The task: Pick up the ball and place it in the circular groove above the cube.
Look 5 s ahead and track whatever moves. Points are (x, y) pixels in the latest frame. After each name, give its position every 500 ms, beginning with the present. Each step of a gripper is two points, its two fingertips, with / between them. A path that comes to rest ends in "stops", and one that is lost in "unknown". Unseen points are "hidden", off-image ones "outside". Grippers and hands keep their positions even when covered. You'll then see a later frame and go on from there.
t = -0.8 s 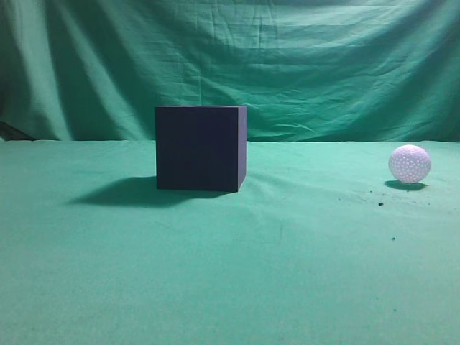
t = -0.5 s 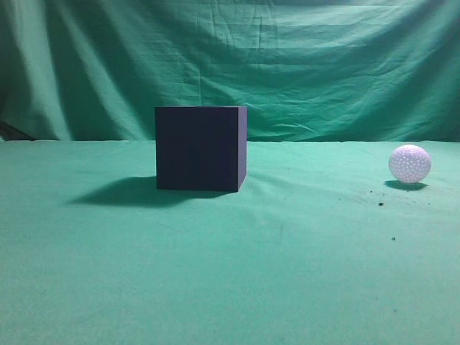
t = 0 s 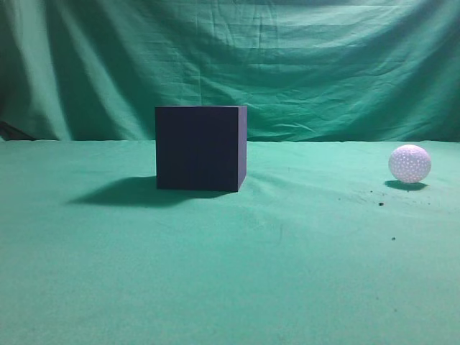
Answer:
white dimpled ball: (410, 164) (410, 164) (410, 164) (410, 164) (410, 164) (367, 117) (325, 70) (271, 57) (203, 89) (213, 106) (213, 106)
robot's right gripper: outside outside outside outside (384, 127)/(429, 125) (373, 173)/(409, 170) (370, 141)/(392, 140) (201, 43)/(225, 49) (184, 101)/(207, 104) (162, 55)/(207, 63) outside

